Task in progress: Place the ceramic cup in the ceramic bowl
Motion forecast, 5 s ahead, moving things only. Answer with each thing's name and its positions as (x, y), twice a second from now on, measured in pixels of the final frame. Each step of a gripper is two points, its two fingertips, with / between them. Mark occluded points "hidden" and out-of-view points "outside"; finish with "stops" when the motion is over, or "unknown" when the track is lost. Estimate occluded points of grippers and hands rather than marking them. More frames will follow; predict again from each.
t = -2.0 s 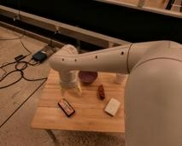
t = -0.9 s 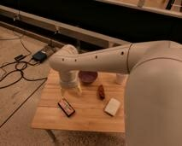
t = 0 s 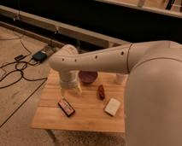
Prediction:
robot's right gripper: (64, 97)/(81, 95) (64, 97)/(81, 95) (64, 97)/(81, 95) (64, 97)/(81, 95) (64, 97)/(81, 95) (64, 97)/(81, 95) (68, 94)/(86, 92) (77, 90)/(94, 89) (85, 87)/(101, 87) (92, 86)/(107, 86) (95, 85)/(110, 86)

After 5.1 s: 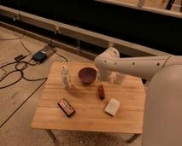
white ceramic cup: (121, 76) (121, 76) (121, 76) (121, 76) (121, 76) (118, 75) (116, 74) hidden hidden hidden hidden
robot's right gripper: (96, 85)/(111, 85) (102, 80)/(117, 79) (106, 75)/(120, 74) (108, 73)/(122, 71) (109, 74)/(119, 73) (112, 75)/(115, 75) (107, 73)/(110, 72) (97, 69)/(99, 67) (86, 68)/(89, 66) (80, 73)/(82, 72) (81, 76)/(83, 75)

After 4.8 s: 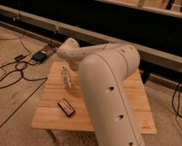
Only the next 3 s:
robot's right gripper: (80, 76)/(83, 74) (83, 76)/(85, 75) (79, 79)/(90, 72) (77, 80)/(91, 72) (77, 78)/(91, 70) (81, 72)/(97, 64) (80, 71)/(97, 68)

